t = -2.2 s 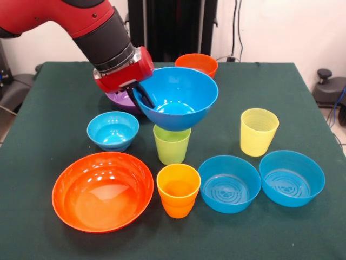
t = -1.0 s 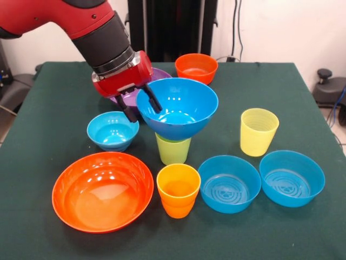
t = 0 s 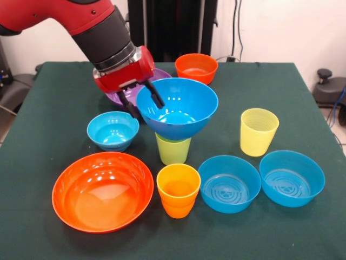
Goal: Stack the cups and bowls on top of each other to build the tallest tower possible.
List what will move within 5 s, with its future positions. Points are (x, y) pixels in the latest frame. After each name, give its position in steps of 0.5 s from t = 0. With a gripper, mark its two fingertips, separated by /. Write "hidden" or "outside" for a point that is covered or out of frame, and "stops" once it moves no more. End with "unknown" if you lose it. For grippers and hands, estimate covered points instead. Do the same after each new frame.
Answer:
large orange bowl: (103, 192) (103, 192) (103, 192) (103, 192) (103, 192) (103, 192) (102, 192) (100, 189) (96, 182) (90, 179) (90, 182)
gripper: (161, 109)/(143, 117) (159, 95)/(141, 102) (149, 87)/(130, 95) (128, 104)/(107, 109) (98, 146)/(73, 149) (97, 169)/(72, 170) (111, 169)/(89, 169) (105, 168)/(84, 167) (97, 172)/(76, 170) (98, 176)/(78, 174) (100, 174)/(80, 172)

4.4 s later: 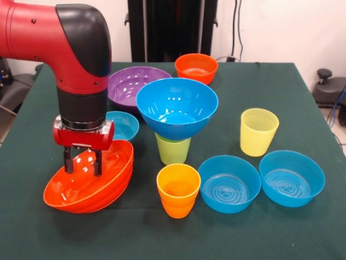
large orange bowl: (90, 178) (90, 181) (90, 184) (90, 185) (90, 185) (90, 185) (90, 185) (90, 185) (90, 184) (89, 183) (97, 165)
gripper: (98, 176)/(78, 174) (101, 174)/(81, 171) (99, 165)/(79, 162) (88, 154)/(68, 151) (80, 154)/(59, 150) (85, 155)/(64, 151) (91, 157)/(70, 154) (91, 159)/(70, 155) (84, 161)/(63, 157) (87, 169)/(67, 165) (87, 174)/(67, 171)

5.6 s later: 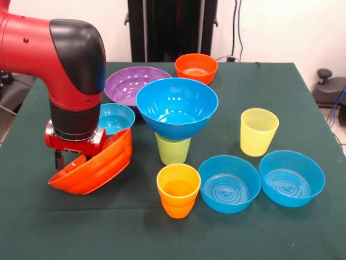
large orange bowl: (94, 164) (99, 173) (100, 183) (101, 184) (101, 184) (101, 184) (101, 184) (100, 184) (97, 178) (95, 171) (94, 171)
gripper: (88, 175)/(68, 172) (91, 174)/(71, 170) (99, 150)/(80, 146) (83, 131)/(83, 131) (92, 127)/(92, 127) (98, 134)/(98, 134) (97, 141)/(97, 141) (88, 150)/(88, 150) (86, 150)/(86, 150) (82, 145)/(82, 145) (78, 144)/(78, 144)

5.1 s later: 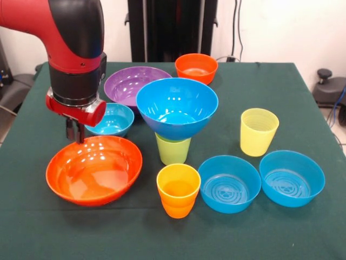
gripper: (78, 144)/(78, 144) (85, 149)/(68, 142) (84, 150)/(67, 142) (84, 155)/(67, 148) (89, 166)/(73, 159) (91, 168)/(75, 161) (91, 168)/(75, 161) (85, 167)/(77, 163) (82, 166)/(76, 164) (81, 167)/(75, 165) (81, 164)/(78, 163)

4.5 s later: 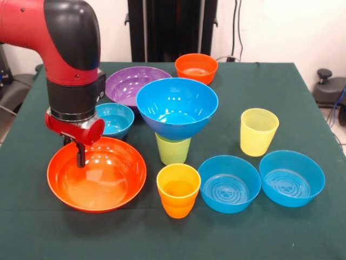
large blue bowl: (177, 108) (177, 108) (177, 108) (181, 105) (191, 101) (203, 95) stops
large orange bowl: (97, 174) (97, 174) (110, 170) (125, 161) (136, 152) (142, 145) (143, 144) (143, 138) (146, 114) (148, 95) (163, 105)
green cup: (173, 144) (173, 144) (173, 144) (176, 142) (178, 136) (178, 127) (165, 120) (157, 117) hidden (155, 119) hidden
orange cup: (178, 190) (178, 190) (178, 190) (186, 193) (191, 195) (190, 195) (189, 194) (187, 193) (179, 191) stops
purple bowl: (139, 90) (139, 90) (139, 90) (139, 90) (139, 90) (138, 90) (132, 88) (132, 88) (132, 88) hidden (132, 88)
gripper: (81, 167)/(75, 165) (80, 164)/(79, 163) (81, 159)/(81, 159) (97, 153)/(97, 153) (111, 142)/(111, 142) (115, 139)/(115, 139) (116, 139)/(116, 139) (113, 135)/(113, 135) (118, 109)/(118, 109) (116, 88)/(116, 88) (129, 103)/(129, 103)

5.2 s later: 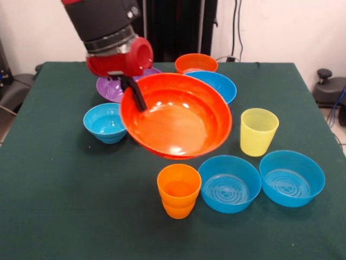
large orange bowl: (176, 116) (197, 126) (198, 136) (198, 152) (197, 161) (196, 162) (196, 162) (197, 164) (195, 167) (192, 169) (189, 167)
orange cup: (179, 191) (179, 191) (179, 191) (179, 192) (178, 193) (177, 193) (177, 194) (177, 195) (176, 197) stops
gripper: (129, 102)/(129, 102) (156, 120)/(156, 120) (161, 123)/(161, 123) (164, 141)/(164, 141) (162, 159)/(162, 159) (161, 160)/(161, 160) (161, 160)/(161, 160) (161, 160)/(161, 160) (161, 163)/(161, 163) (159, 165)/(159, 165) (157, 164)/(157, 164)

